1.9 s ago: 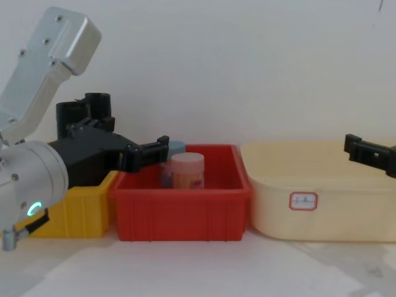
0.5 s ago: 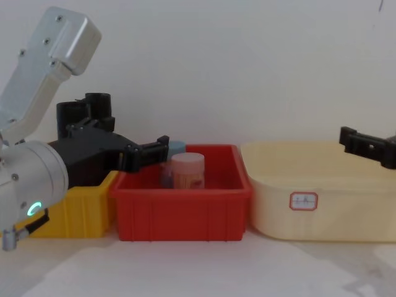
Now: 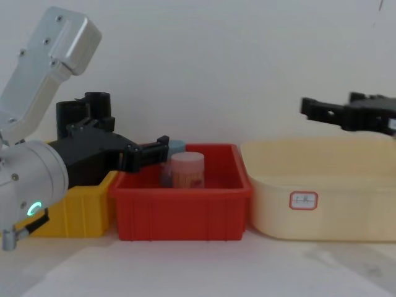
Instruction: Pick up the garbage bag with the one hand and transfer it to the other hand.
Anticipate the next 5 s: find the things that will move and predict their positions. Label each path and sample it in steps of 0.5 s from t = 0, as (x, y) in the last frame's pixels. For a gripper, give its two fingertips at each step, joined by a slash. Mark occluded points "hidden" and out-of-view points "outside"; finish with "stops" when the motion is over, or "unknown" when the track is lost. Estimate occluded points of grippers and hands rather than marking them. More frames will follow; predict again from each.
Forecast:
left gripper: (165, 147)/(110, 126) (166, 132)/(111, 111) (158, 52)/(103, 36) (111, 2)/(77, 0) (75, 11)/(47, 7) (65, 46)/(35, 40) (60, 77)/(29, 68) (62, 103)/(31, 91) (64, 128)/(34, 113) (71, 140)/(44, 127) (79, 153)/(53, 140)
right gripper: (305, 106)/(354, 100) (244, 82)/(282, 80) (205, 64)/(226, 64) (192, 56)/(201, 55) (187, 52)/(194, 50) (182, 53)/(189, 51) (178, 54)/(185, 52) (177, 55)/(183, 53) (175, 56)/(182, 53) (173, 55)/(180, 53) (172, 55)/(178, 52)

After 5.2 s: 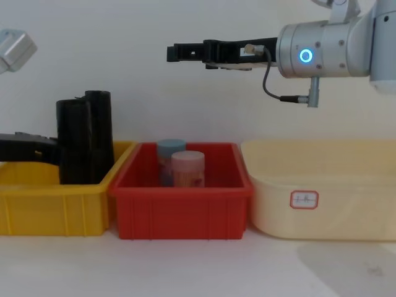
left gripper: (82, 158)/(57, 145) (87, 164)/(62, 151) (87, 165)/(67, 154) (85, 164)/(72, 157) stops
right gripper: (171, 54)/(178, 52) (171, 57)/(178, 55) (173, 65)/(180, 63) (172, 88)/(180, 85) (170, 115)/(177, 112) (168, 132)/(175, 128) (168, 144)/(175, 140) (171, 153)/(177, 149) (172, 158)/(178, 154) (171, 160)/(178, 154) (171, 161)/(177, 156)

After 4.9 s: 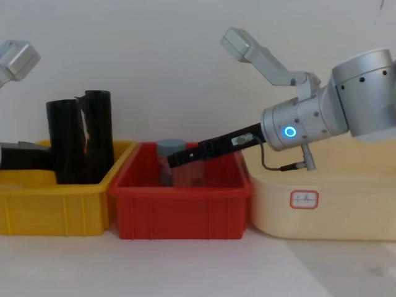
black garbage bag roll: (70, 158) (70, 158) (70, 158) (70, 158) (70, 158) (70, 158) (70, 158) (70, 156) (73, 137) (86, 76) (111, 37)
pink-lidded toothpick jar: (188, 182) (188, 182) (190, 181) (192, 172) (224, 131) (256, 90) (312, 103) (344, 182) (321, 187) stops
left gripper: (85, 164)/(72, 157) (85, 164)/(72, 157) (85, 164)/(72, 157) (85, 164)/(72, 157) (85, 164)/(72, 157) (85, 164)/(72, 157) (85, 164)/(72, 157) (85, 163)/(72, 155) (89, 143)/(75, 137) (104, 79)/(89, 76) (128, 37)/(114, 37)
right gripper: (171, 161)/(178, 156) (174, 161)/(177, 157) (176, 161)/(178, 157) (178, 151)/(180, 148) (210, 112)/(213, 110) (242, 73)/(246, 73) (297, 74)/(305, 73) (340, 97)/(359, 96) (354, 104)/(377, 102) (359, 107)/(385, 104) (360, 107)/(386, 104)

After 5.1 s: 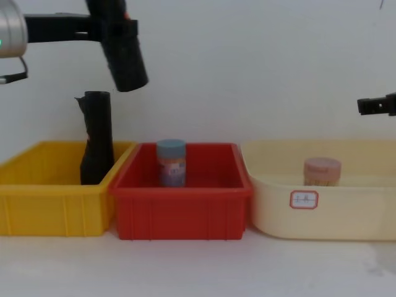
black garbage bag roll: (116, 30) (165, 48) (233, 70) (277, 75) (297, 76) (302, 77) stops
left gripper: (133, 28)/(119, 30) (185, 51)/(171, 51) (251, 75)/(239, 72) (295, 82)/(284, 79) (314, 84)/(303, 82) (320, 86)/(309, 83) stops
right gripper: (361, 107)/(387, 105) (361, 107)/(387, 105) (360, 103)/(386, 101) (350, 65)/(371, 65) (339, 27)/(351, 29) (326, 17)/(329, 20) (312, 23)/(308, 27) (288, 28)/(296, 31) (278, 35)/(290, 37) stops

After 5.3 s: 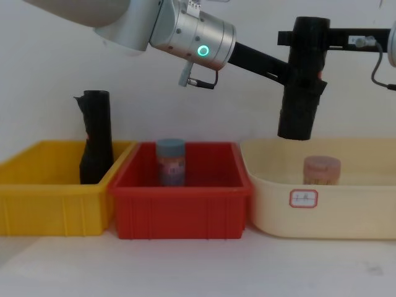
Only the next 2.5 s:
black garbage bag roll: (304, 78) (305, 79) (312, 79) (337, 80) (375, 147) (395, 184)
left gripper: (322, 87)/(311, 84) (325, 88)/(311, 84) (332, 92)/(306, 83) stops
right gripper: (281, 38)/(290, 39) (281, 39)/(291, 40) (288, 40)/(297, 40) (312, 43)/(321, 45) (329, 51)/(340, 51) (334, 53)/(345, 53)

